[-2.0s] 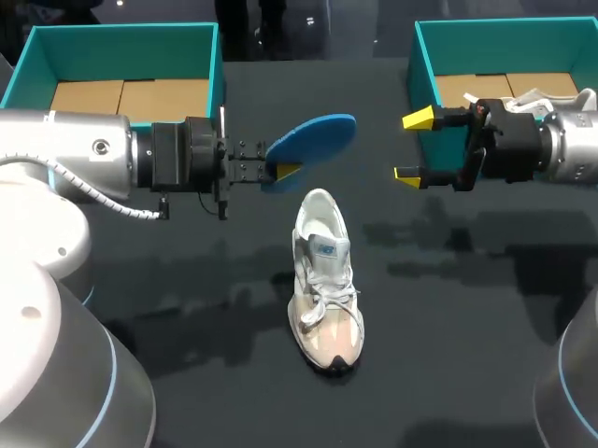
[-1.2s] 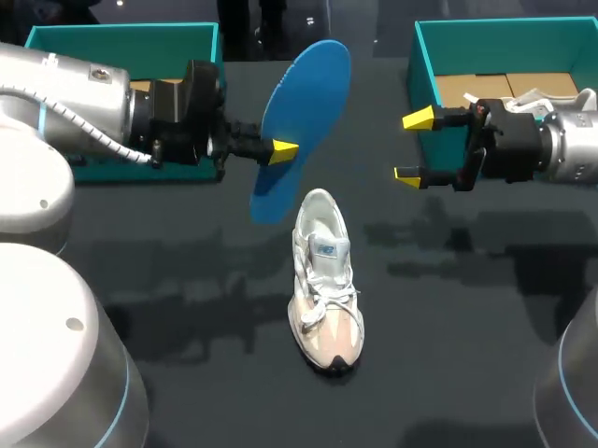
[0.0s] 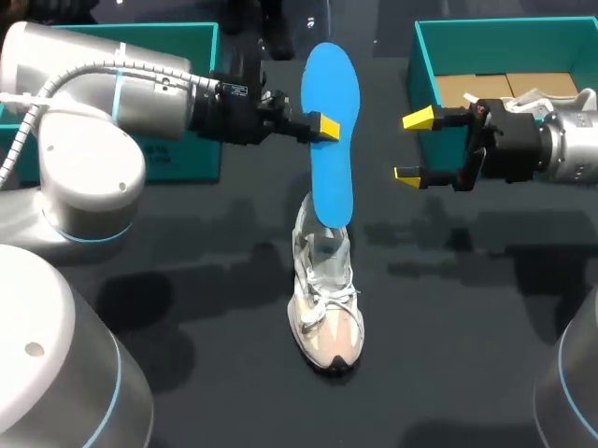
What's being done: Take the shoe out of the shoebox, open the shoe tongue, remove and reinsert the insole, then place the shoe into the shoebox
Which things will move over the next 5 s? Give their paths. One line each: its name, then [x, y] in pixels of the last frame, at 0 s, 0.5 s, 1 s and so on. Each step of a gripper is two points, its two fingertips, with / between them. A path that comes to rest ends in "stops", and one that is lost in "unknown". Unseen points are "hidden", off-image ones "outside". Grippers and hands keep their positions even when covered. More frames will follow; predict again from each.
black and blue insole: [331, 130] [334, 135] [338, 141] stops
robot's right gripper: [402, 127]/[394, 171] [402, 127]/[394, 171] [400, 125]/[400, 167] [392, 103]/[408, 146] [369, 83]/[401, 126] [339, 69]/[385, 109] [307, 58]/[365, 89] [285, 59]/[350, 80] [271, 59]/[338, 75] [299, 60]/[361, 87] [330, 66]/[382, 103]

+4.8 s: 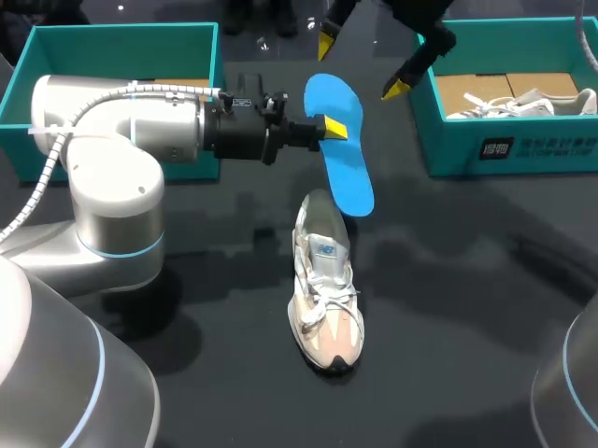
black and blue insole: [339, 142] [339, 142] [335, 133] [332, 124] [328, 115] [317, 102] [306, 89] [298, 81] [297, 92] [292, 114] [302, 122]
robot's left gripper: [344, 136]/[345, 134] [344, 136]/[345, 134] [344, 136]/[345, 134] [343, 132]/[344, 130] [334, 115]/[335, 113] [318, 101]/[319, 101] [309, 107]/[310, 109] [305, 104]/[305, 108] [308, 109]/[309, 112] [298, 119]/[298, 122] [305, 123]/[306, 127]
robot's right gripper: [320, 61]/[376, 95] [343, 72]/[388, 114] [364, 88]/[397, 134] [380, 99]/[399, 147] [390, 107]/[394, 155] [391, 112]/[391, 160] stops

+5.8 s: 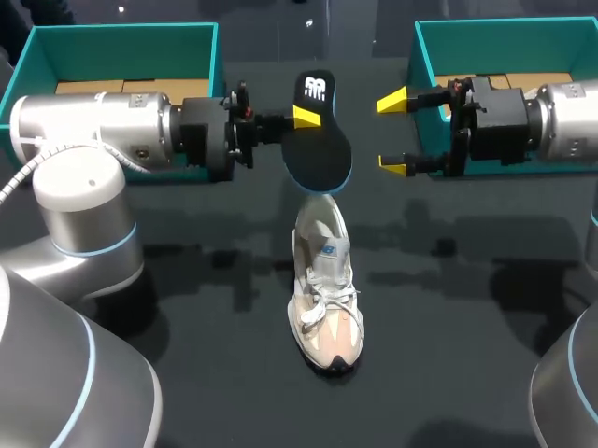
black and blue insole: [317, 136] [331, 132] [344, 128] [350, 126] [351, 123] [351, 126] [349, 128] [349, 130] [356, 127] [363, 124] [363, 120]
robot's left gripper: [319, 125]/[319, 128] [330, 122]/[330, 125] [346, 117]/[346, 119] [351, 114]/[351, 117] [352, 114]/[352, 117] [352, 114]/[351, 117] [350, 115]/[350, 118] [350, 116]/[350, 118] [328, 112]/[324, 141] [293, 104]/[279, 150] [282, 106]/[265, 156]
robot's right gripper: [376, 111]/[378, 159] [366, 110]/[368, 156] [353, 112]/[355, 150] [346, 121]/[347, 137] [341, 125]/[341, 133] [339, 128]/[339, 132] [338, 130]/[338, 137] [338, 133]/[338, 136] [344, 134]/[344, 136] [352, 131]/[352, 133] [350, 130]/[350, 132]

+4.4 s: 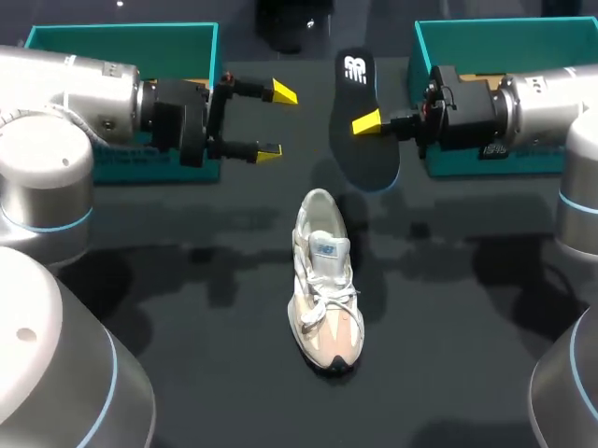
black and blue insole: [363, 125] [363, 121] [363, 116] [364, 110] [365, 111] [364, 116] [357, 124] [349, 131] [338, 134] [326, 137] [322, 142]
robot's left gripper: [295, 104]/[282, 150] [286, 108]/[270, 156] [259, 114]/[239, 166] [265, 116]/[242, 167] [262, 160]/[244, 207] [264, 174]/[253, 219] [269, 191]/[258, 235] [280, 201]/[268, 244] [281, 208]/[269, 251] [289, 208]/[280, 250] [292, 207]/[284, 249]
robot's right gripper: [352, 131]/[352, 133] [350, 131]/[350, 133] [354, 125]/[354, 126] [354, 125]/[354, 126] [362, 126]/[361, 126] [357, 133]/[357, 134] [349, 142]/[349, 142] [342, 149]/[341, 149] [328, 153]/[328, 153] [319, 159]/[318, 158] [314, 163]/[314, 162]

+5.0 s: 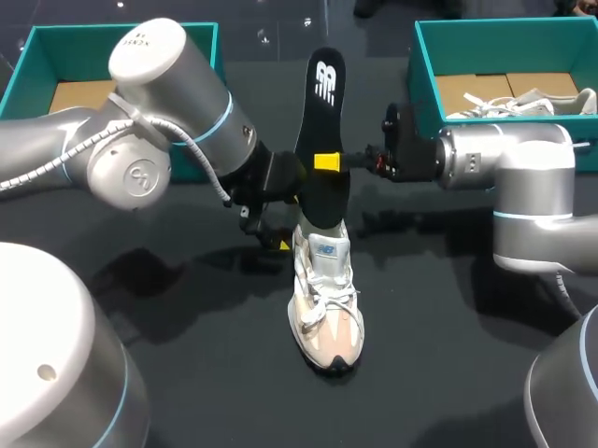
black and blue insole: [322, 142] [321, 143] [313, 145] [318, 150] [322, 153] [321, 161] [320, 168] [319, 177] [316, 189] [315, 197] [314, 203]
robot's right gripper: [314, 163]/[314, 162] [312, 165]/[312, 164] [299, 164]/[299, 163] [307, 174]/[307, 172] [313, 175]/[312, 174] [313, 185]/[313, 184] [312, 192]/[312, 192] [311, 200]/[311, 199] [310, 213]/[309, 212] [304, 226]/[303, 225] [307, 232]/[307, 232]

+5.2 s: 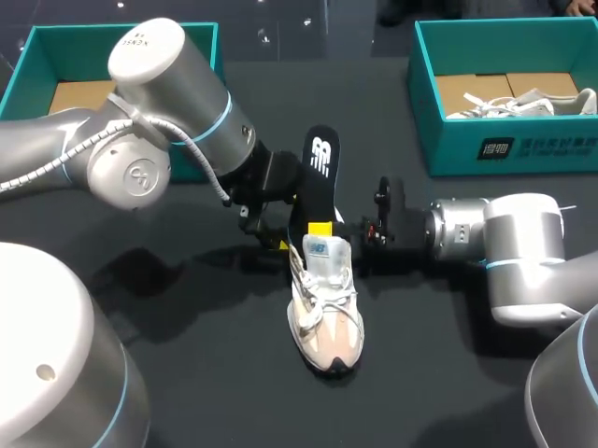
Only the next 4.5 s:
black and blue insole: [314, 205] [319, 209] [322, 207] [326, 203] [327, 210] [328, 216] [326, 225] [328, 224] [330, 223] [328, 238]
robot's right gripper: [308, 232]/[307, 232] [311, 236]/[311, 236] [312, 236]/[312, 235] [311, 227]/[311, 225] [313, 211]/[312, 209] [312, 218]/[312, 218] [310, 236]/[310, 236] [310, 227]/[309, 225] [312, 212]/[312, 211] [312, 228]/[312, 228]

